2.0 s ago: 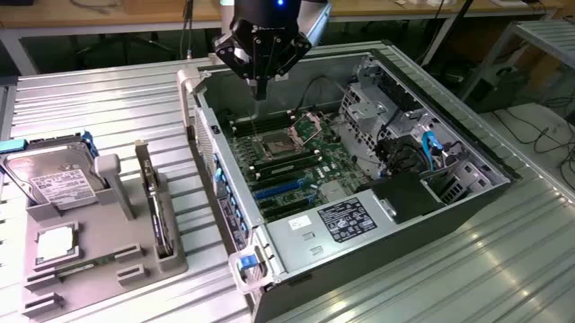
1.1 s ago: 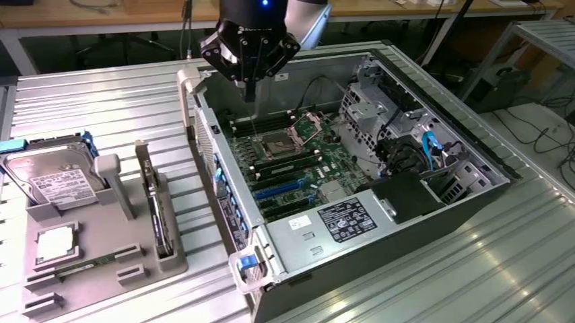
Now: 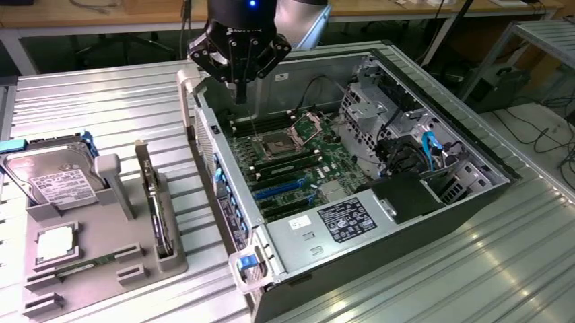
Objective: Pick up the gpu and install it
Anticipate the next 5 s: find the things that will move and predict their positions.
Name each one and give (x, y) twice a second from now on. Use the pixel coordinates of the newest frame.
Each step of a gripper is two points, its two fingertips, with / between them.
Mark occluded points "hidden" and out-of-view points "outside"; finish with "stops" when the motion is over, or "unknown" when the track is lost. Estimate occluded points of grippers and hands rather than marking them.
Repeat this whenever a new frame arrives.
gripper: (240, 100)/(240, 100) (237, 101)/(237, 101) (230, 102)/(229, 102) (200, 111)/(199, 111) (187, 115)/(186, 115) (182, 116)/(182, 116) (177, 117)/(177, 118) (172, 119)/(171, 119) (165, 121)/(165, 121) (160, 122)/(159, 122) (155, 124)/(155, 124)

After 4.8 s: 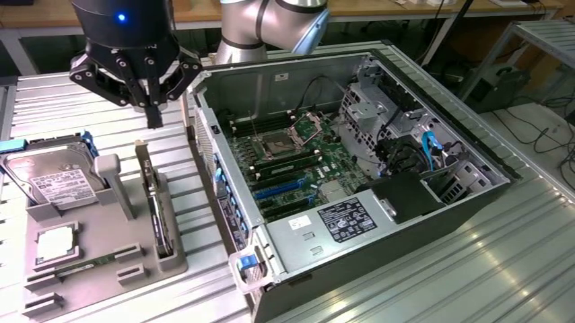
gripper: (157, 123)/(157, 124) (152, 126)/(151, 126) (146, 128)/(146, 128) (141, 131)/(141, 131) (137, 135)/(137, 135) (134, 139)/(133, 139) (130, 143)/(129, 143) (128, 144)/(128, 144) (128, 144)/(127, 144) (128, 144)/(127, 144) (134, 144)/(122, 145)

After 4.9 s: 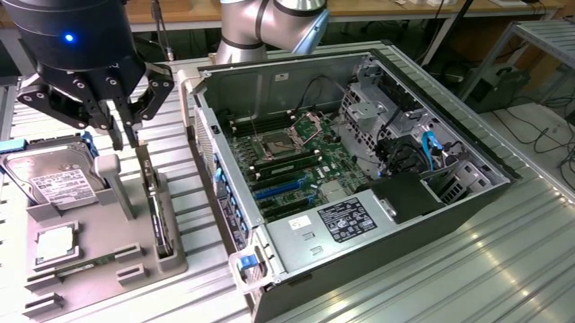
gripper: (131, 144)/(125, 145) (144, 141)/(110, 146) (147, 141)/(106, 148) (147, 142)/(106, 151) (147, 144)/(106, 152) (147, 146)/(107, 155) (147, 148)/(107, 157) (147, 150)/(107, 159) stops

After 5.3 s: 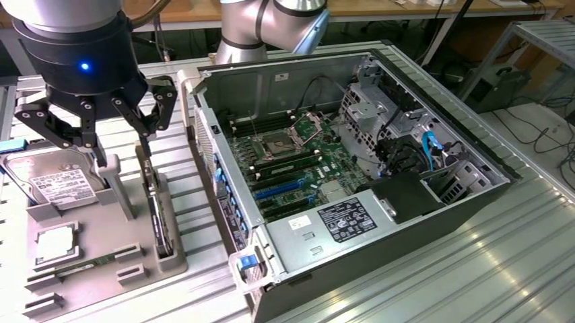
gripper: (145, 153)/(106, 161) (145, 153)/(106, 161) (145, 154)/(106, 162) (146, 155)/(106, 163) (146, 155)/(107, 164) (146, 156)/(107, 165) (146, 157)/(108, 166) (147, 158)/(108, 167) (147, 160)/(109, 169) (149, 164)/(111, 173) (150, 168)/(112, 178)

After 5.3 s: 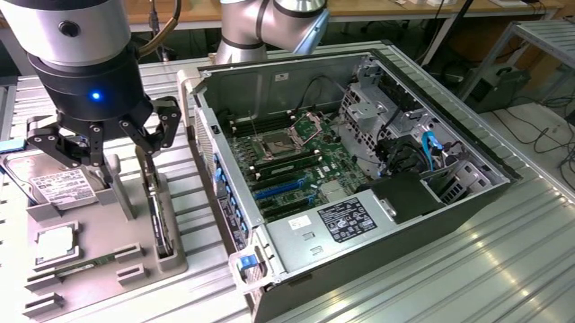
gripper: (150, 169)/(112, 178) (150, 169)/(112, 178) (150, 170)/(112, 179) (150, 171)/(113, 180) (151, 171)/(113, 181) (151, 173)/(114, 182) (152, 176)/(115, 186) (152, 177)/(115, 187) (153, 179)/(115, 188) (154, 183)/(117, 192) (155, 186)/(119, 195)

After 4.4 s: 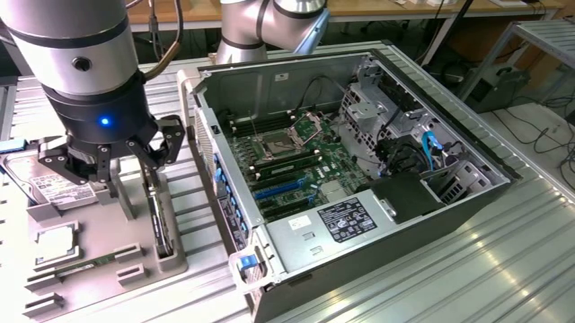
gripper: (154, 181)/(117, 191) (155, 185)/(119, 195) (156, 188)/(120, 198) (157, 192)/(122, 202) (158, 194)/(123, 204) (158, 196)/(124, 205) (159, 197)/(124, 207) (159, 199)/(125, 208) (160, 201)/(126, 211) (162, 204)/(129, 214) (163, 205)/(130, 215)

